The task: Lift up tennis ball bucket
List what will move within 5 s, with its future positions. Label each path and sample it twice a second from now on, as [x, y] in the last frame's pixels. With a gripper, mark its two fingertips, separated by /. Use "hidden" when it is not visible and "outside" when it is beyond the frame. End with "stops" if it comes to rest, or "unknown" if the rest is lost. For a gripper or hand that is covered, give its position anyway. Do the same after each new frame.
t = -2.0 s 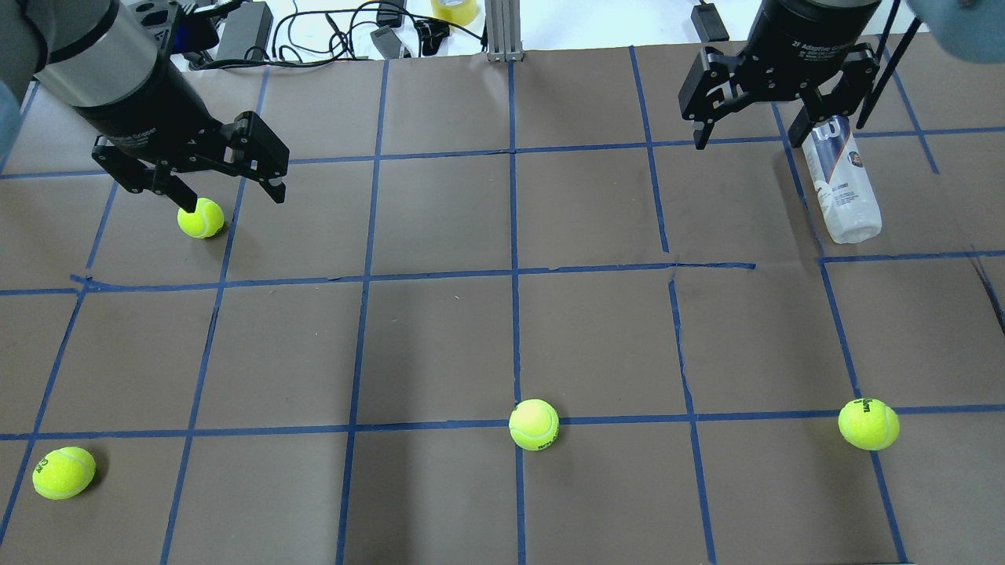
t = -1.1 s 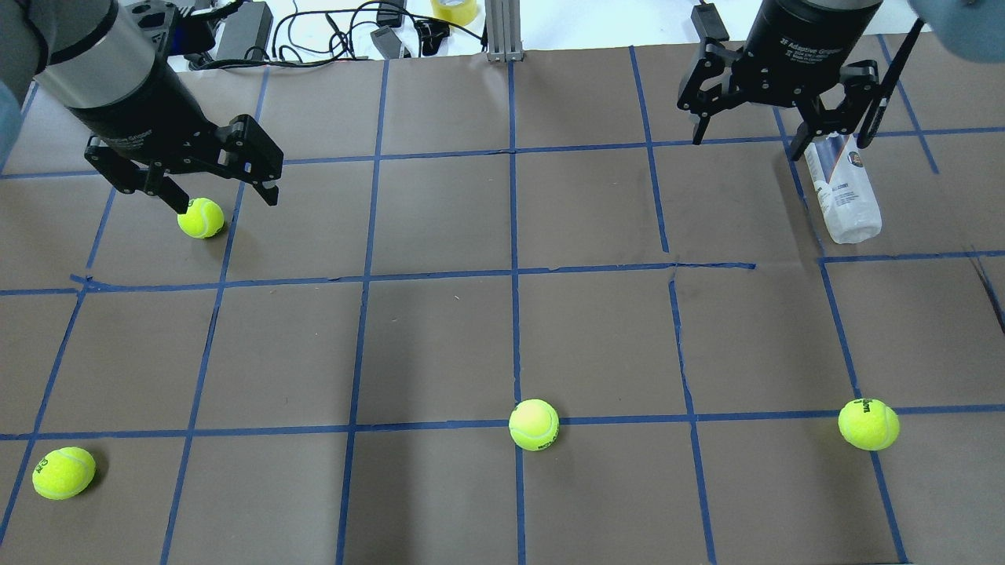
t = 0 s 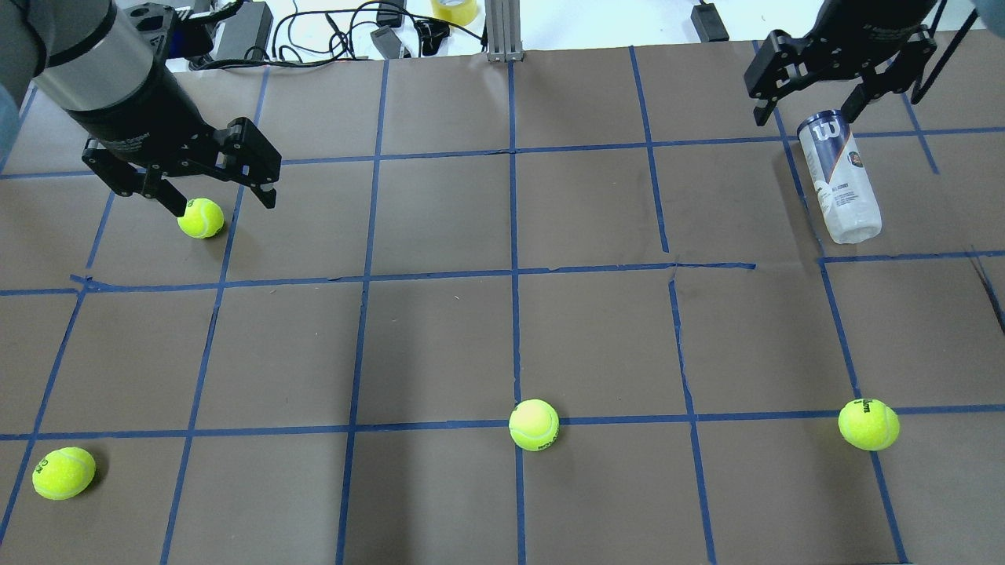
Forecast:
white and navy tennis ball can: [840, 177] [840, 177] [840, 177] [840, 177] [840, 177] [840, 177] [840, 177] [840, 177] [830, 161] [820, 145] [754, 136]
robot's right gripper: [760, 120]/[841, 118] [808, 112]/[880, 112] [819, 140]/[878, 142] [810, 158]/[864, 159] [806, 174]/[859, 174] [806, 181]/[859, 180] [805, 184]/[856, 183] [811, 184]/[853, 183] [819, 181]/[849, 180] [803, 160]/[837, 156] [726, 152]/[757, 140]

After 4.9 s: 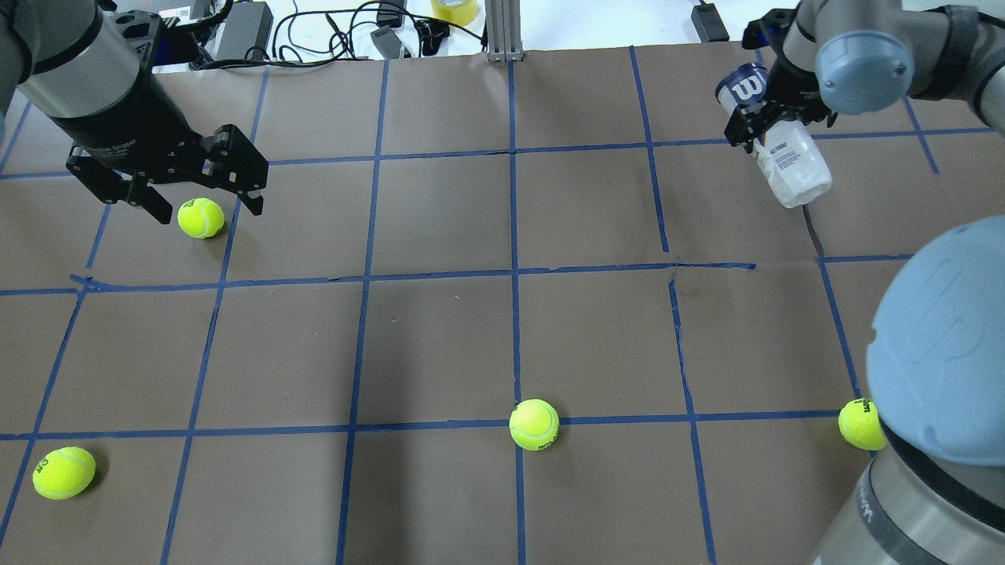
white and navy tennis ball can: [774, 135] [680, 140] [595, 151] [521, 169] [472, 202] [444, 225] [439, 238] [445, 247] stops
robot's left gripper: [173, 217]/[257, 208] [169, 214]/[253, 205] [169, 215]/[252, 206] [146, 211]/[229, 203] [137, 213]/[219, 206] stops
robot's right gripper: [745, 151]/[778, 142] [657, 162]/[682, 143] [579, 170]/[597, 141] [506, 196]/[515, 162] [466, 232]/[464, 197] [443, 248]/[441, 210] [436, 263]/[435, 223] [449, 273]/[447, 234] [449, 278]/[447, 233] [448, 279]/[446, 230] [443, 267]/[441, 215]

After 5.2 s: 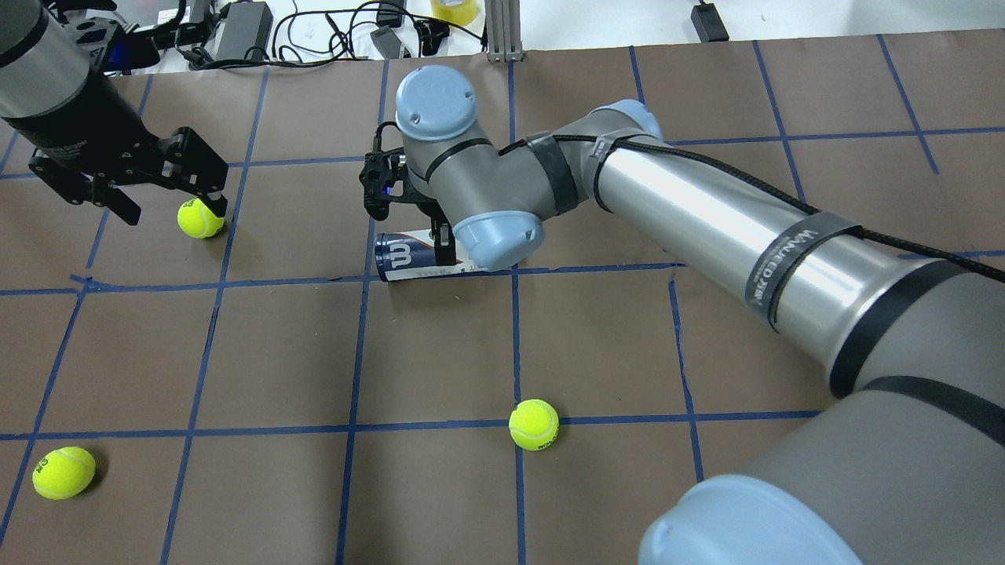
white and navy tennis ball can: [446, 251] [446, 251] [446, 251] [446, 251] [446, 251] [446, 251] [446, 251] [446, 251] [448, 251] [449, 241] [431, 220]
robot's left gripper: [141, 219]/[221, 211] [160, 224]/[237, 214] [245, 242]/[306, 226] [309, 247]/[358, 227] [333, 248]/[376, 231] [353, 248]/[391, 230] [361, 257]/[398, 238] [381, 259]/[417, 239] [392, 261]/[424, 245] [407, 248]/[411, 246] [401, 204]/[401, 204]
robot's right gripper: [448, 255]/[447, 202] [522, 192]/[532, 139] [597, 159]/[626, 107] [630, 140]/[689, 105] [677, 147]/[754, 120] [683, 147]/[765, 125] [688, 141]/[773, 125] stops

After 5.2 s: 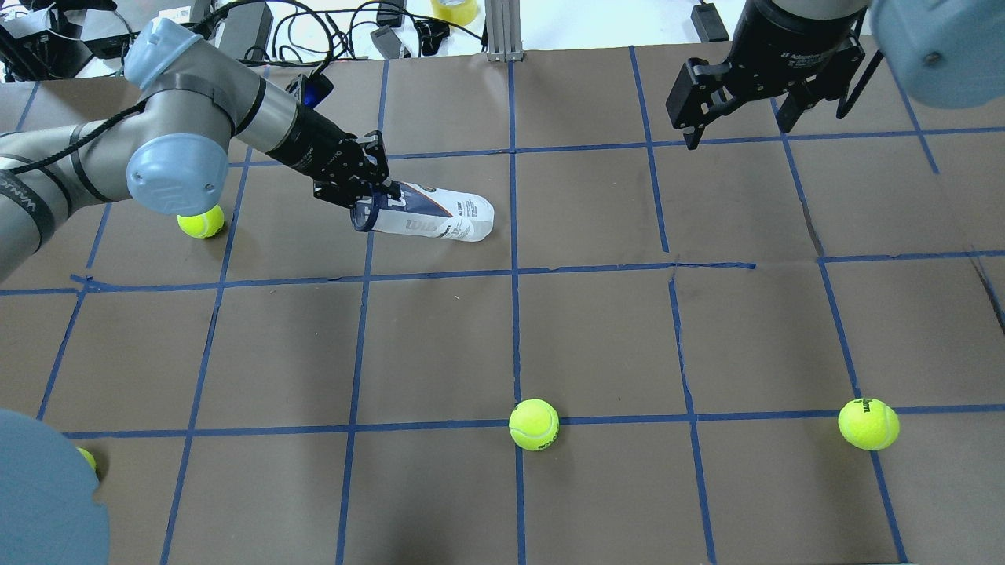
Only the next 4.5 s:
white and navy tennis ball can: [422, 212] [396, 189] [389, 184] [387, 183] [391, 186] [395, 190] stops
robot's left gripper: [397, 195]/[397, 195] [388, 169]/[388, 169] [392, 165]/[392, 165] [394, 164]/[394, 164] [403, 179]/[404, 179] [388, 176]/[421, 175] [361, 160]/[425, 160] [315, 135]/[386, 136] [219, 132]/[295, 128] [182, 158]/[260, 155]

